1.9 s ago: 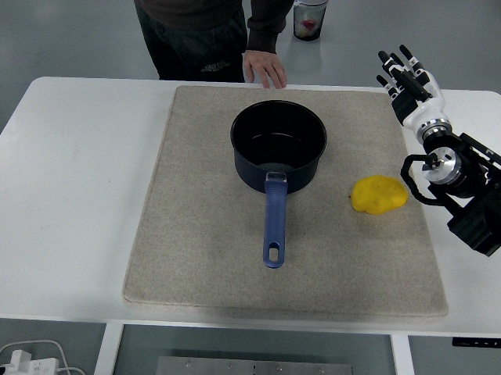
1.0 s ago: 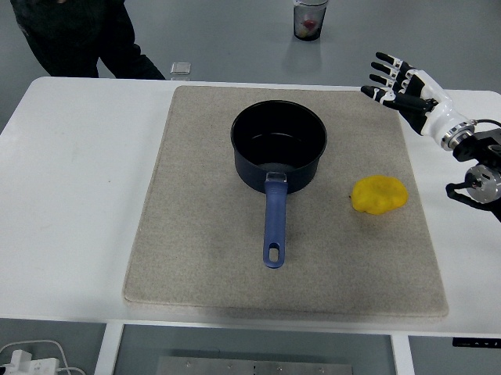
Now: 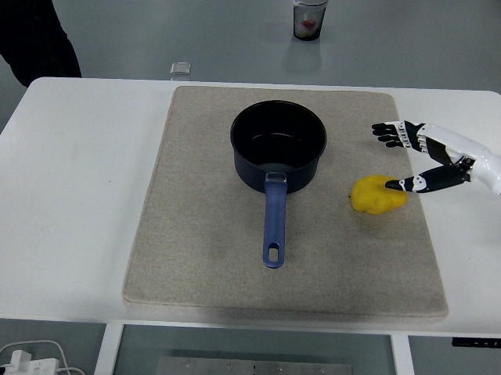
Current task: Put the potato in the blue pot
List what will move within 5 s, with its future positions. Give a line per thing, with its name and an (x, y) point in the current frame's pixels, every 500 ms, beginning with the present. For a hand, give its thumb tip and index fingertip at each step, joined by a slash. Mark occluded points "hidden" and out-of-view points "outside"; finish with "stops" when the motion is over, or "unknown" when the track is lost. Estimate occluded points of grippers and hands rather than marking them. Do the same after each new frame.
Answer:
right black-and-white robot hand: (386, 184)/(373, 127) (381, 206)/(366, 148) (363, 212)/(349, 156) (365, 210)/(352, 154) (365, 210)/(353, 162) (370, 201)/(362, 173) (372, 186)/(366, 165) (374, 167)/(370, 155) (382, 153)/(368, 142) (374, 160)/(361, 146) (370, 184)/(354, 148)

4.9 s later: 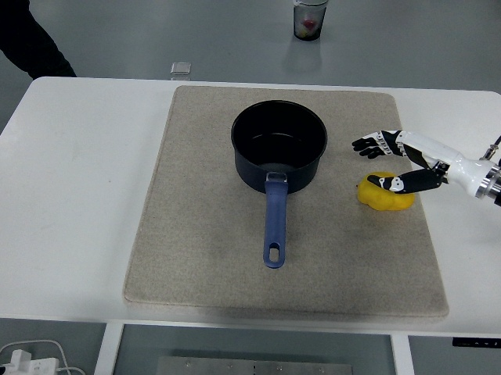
yellow potato: (386, 191) (386, 191) (386, 190) (385, 188) (383, 156) (356, 115) (301, 104) (255, 112) (270, 131) (281, 130) (279, 138)
right black-and-white robot hand: (369, 179)/(353, 144) (377, 202)/(359, 163) (383, 205)/(366, 167) (385, 205)/(369, 168) (382, 172)/(369, 134) (356, 133)/(340, 91) (302, 122)/(283, 81) (257, 129)/(237, 91) (272, 148)/(252, 111) (281, 145)/(263, 110) (282, 143)/(264, 101)

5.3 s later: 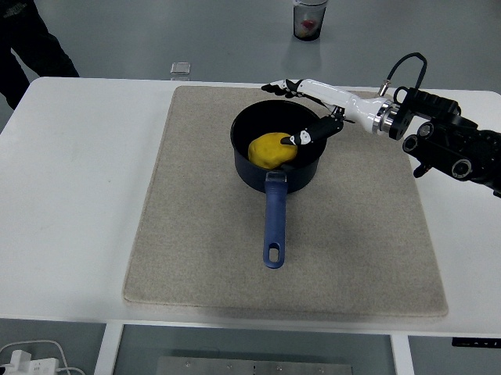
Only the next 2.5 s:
yellow potato: (272, 150) (273, 160) stops
right black-and-white robot hand: (282, 141)/(262, 87) (322, 92)/(314, 30) (361, 41)/(376, 6) (369, 29)/(387, 19) (396, 42)/(398, 30) (405, 54)/(418, 50)

